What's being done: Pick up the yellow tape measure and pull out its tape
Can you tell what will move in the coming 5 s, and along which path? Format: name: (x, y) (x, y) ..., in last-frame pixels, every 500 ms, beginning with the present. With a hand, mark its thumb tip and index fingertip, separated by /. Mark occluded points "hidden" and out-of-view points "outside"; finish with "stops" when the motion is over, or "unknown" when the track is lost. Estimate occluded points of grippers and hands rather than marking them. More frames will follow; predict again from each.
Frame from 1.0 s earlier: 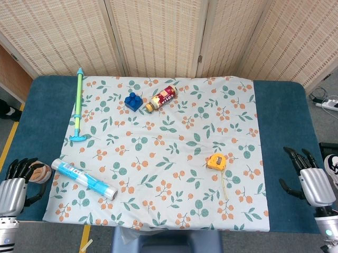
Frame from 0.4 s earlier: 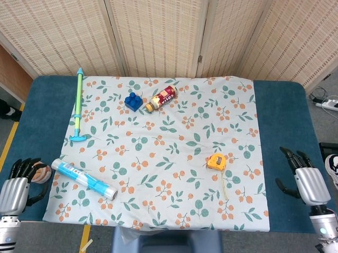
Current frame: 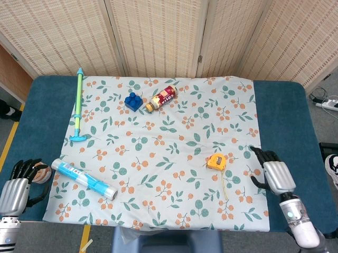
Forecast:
yellow tape measure: (217, 162) (217, 162) (217, 162) (217, 162) (209, 161) (174, 158) (155, 158) (151, 159) (151, 161) (152, 162) (154, 162)
left robot hand: (49, 184)/(48, 166) (46, 186)/(46, 167) (47, 186)/(46, 167) (49, 186)/(48, 166) (66, 176)/(67, 155) (107, 162)/(107, 132) (134, 167)/(138, 134) (144, 169)/(150, 137) (148, 169)/(155, 138) (148, 167)/(154, 140) (147, 165)/(151, 148)
right robot hand: (251, 176)/(250, 147) (223, 172)/(219, 146) (218, 170)/(214, 144) (217, 170)/(213, 151) (208, 169)/(205, 151) (174, 168)/(170, 148) (155, 168)/(151, 147) (152, 169)/(148, 149) (151, 170)/(147, 150) (153, 171)/(149, 151) (154, 172)/(150, 151)

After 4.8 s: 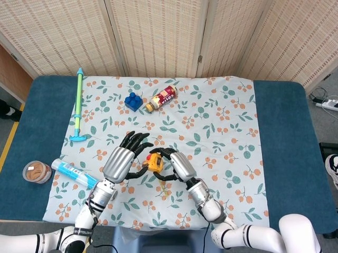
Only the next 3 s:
yellow tape measure: (154, 163) (155, 161) (155, 160) (155, 158) (166, 156) (180, 156) (201, 159)
left robot hand: (147, 166)/(154, 145) (146, 164)/(148, 153) (145, 161)/(146, 157) (144, 160)/(145, 157) (131, 154)/(132, 151) (116, 147)/(116, 144) (97, 140)/(97, 138)
right robot hand: (154, 172)/(149, 152) (155, 171)/(151, 150) (155, 169)/(151, 149) (154, 168)/(151, 147) (165, 166)/(162, 146) (180, 165)/(176, 146) (201, 168)/(198, 148)

